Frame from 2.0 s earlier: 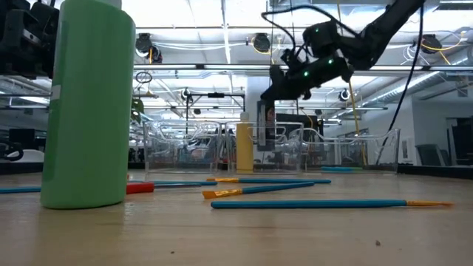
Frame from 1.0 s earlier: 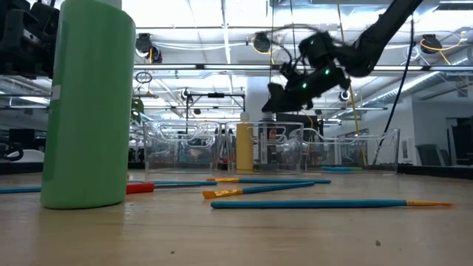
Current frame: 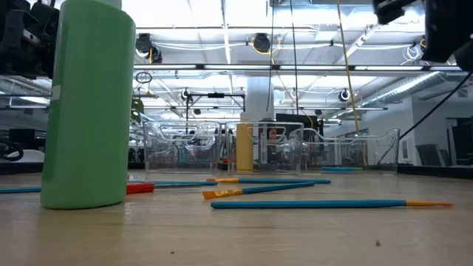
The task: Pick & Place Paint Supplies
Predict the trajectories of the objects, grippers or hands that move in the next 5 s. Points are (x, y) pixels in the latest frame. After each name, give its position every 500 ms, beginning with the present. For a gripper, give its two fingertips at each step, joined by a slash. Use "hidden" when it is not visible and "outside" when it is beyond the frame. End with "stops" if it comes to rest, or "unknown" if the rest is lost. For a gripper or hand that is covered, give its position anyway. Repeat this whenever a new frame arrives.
robot's left gripper: (120, 51)/(118, 49) (120, 51)/(118, 49) (120, 51)/(118, 49) (120, 51)/(118, 49) (120, 47)/(118, 45) (119, 31)/(117, 28) (118, 18)/(116, 15) (115, 12)/(112, 7) (123, 27)/(121, 23) (140, 16)/(139, 8) (151, 34)/(143, 3)
robot's right gripper: outside outside outside outside (396, 54)/(396, 54) (361, 83)/(361, 83) (356, 89)/(356, 89) stops

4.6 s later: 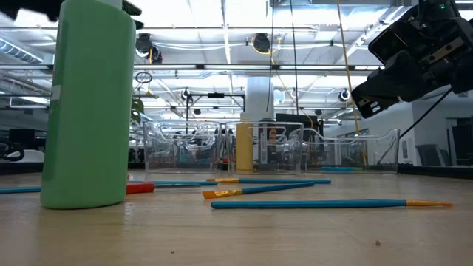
orange-handled scissors: (100, 178) (100, 178) (100, 178) (100, 178) hidden hidden (56, 176) (48, 176) (40, 176) (40, 176) hidden
robot's left gripper: (149, 16)/(147, 3) (138, 64)/(134, 44) (122, 131)/(121, 130) (118, 162)/(113, 163) (118, 164)/(117, 165) (104, 151)/(105, 152) (63, 139)/(61, 143) (49, 140)/(47, 143) (37, 162)/(38, 164) (47, 164)/(48, 166) (47, 172)/(47, 172)

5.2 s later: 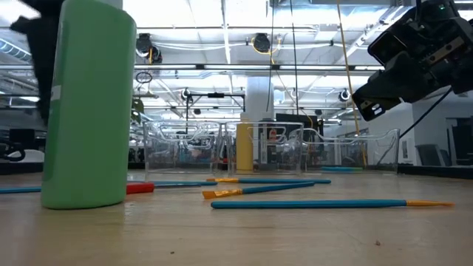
orange-handled scissors: hidden hidden hidden hidden (265, 4) (266, 2) (269, 2) (279, 5) (297, 20) (327, 54) (338, 71)
robot's left gripper: (75, 150)/(75, 150) (171, 19)/(171, 19) outside outside outside outside outside outside outside outside (177, 28)/(177, 16)
robot's right gripper: (357, 91)/(357, 91) (352, 88)/(352, 88) (345, 5)/(332, 21) outside/(291, 16) outside outside outside outside (275, 1)/(274, 3) (314, 48)/(313, 49) (325, 61)/(325, 62)

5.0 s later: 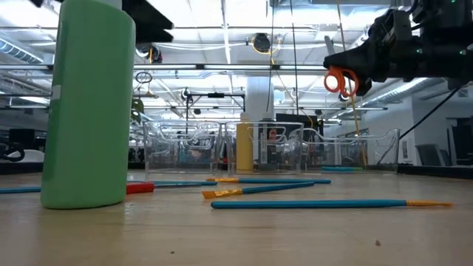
orange-handled scissors: (338, 71) (338, 71) (338, 66) (342, 64) (346, 60) (347, 55) (347, 54) (357, 47) (399, 28) (434, 13) (399, 5)
robot's left gripper: (177, 28)/(177, 16) (142, 49)/(143, 37) (136, 69)/(141, 60) stops
robot's right gripper: (325, 61)/(325, 62) (325, 61)/(325, 62) (325, 56)/(325, 58) (326, 58)/(326, 59) (332, 47)/(331, 49) (333, 44)/(333, 46) (333, 43)/(333, 45) (336, 41)/(335, 43) (399, 2)/(394, 5) outside outside

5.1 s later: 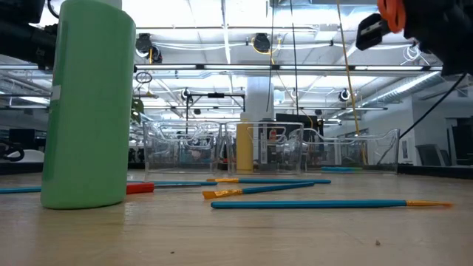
orange-handled scissors: (390, 3) (327, 21) (318, 60) (319, 92) (327, 119) (334, 143) (338, 152) (343, 162) (344, 166) stops
robot's right gripper: outside (321, 10)/(321, 11) (304, 49)/(305, 50) (310, 94)/(311, 94) (323, 123)/(324, 123) (325, 136)/(326, 137) (325, 138)/(327, 139) (322, 137)/(328, 139) (311, 112)/(317, 117) (308, 41)/(308, 50) outside/(311, 13)

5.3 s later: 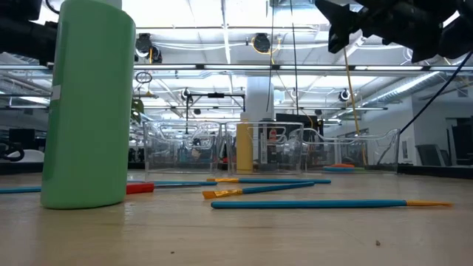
robot's left gripper: (138, 64)/(142, 49) outside outside (46, 40)/outside (26, 35)/outside outside outside outside outside (14, 150)/(7, 154) (42, 143)/(43, 146)

